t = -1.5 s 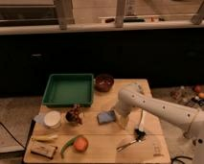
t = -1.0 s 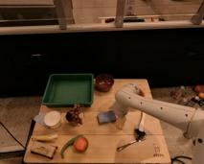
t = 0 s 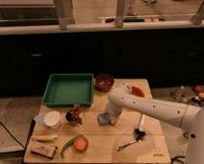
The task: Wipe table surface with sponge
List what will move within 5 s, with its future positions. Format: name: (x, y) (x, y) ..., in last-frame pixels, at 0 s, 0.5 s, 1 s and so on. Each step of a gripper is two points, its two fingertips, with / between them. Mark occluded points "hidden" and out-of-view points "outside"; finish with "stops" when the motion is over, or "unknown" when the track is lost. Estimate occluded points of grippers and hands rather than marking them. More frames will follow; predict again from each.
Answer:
blue sponge: (107, 118) (108, 119) (110, 119) (108, 120) (104, 121) (102, 123) (105, 126) (108, 126) (112, 115) (105, 115) (100, 121)
robot's right gripper: (112, 124)/(106, 115) (110, 119)/(109, 118) (112, 119)/(111, 118) (115, 116)/(114, 115) (110, 113)/(110, 112) (104, 123)/(103, 122) (109, 126)/(108, 125) (111, 124)/(111, 123) (115, 113)/(115, 112) (107, 112)/(106, 111) (100, 121)/(99, 121)

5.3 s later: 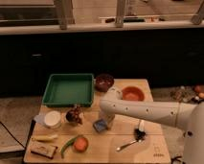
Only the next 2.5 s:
blue sponge: (101, 125) (104, 125) (112, 117) (108, 117) (101, 124) (109, 126)
robot's right gripper: (103, 123)/(102, 122) (106, 124)/(105, 123) (114, 115)/(113, 114) (112, 114)/(111, 114) (102, 124)/(101, 123) (111, 125)/(110, 124)

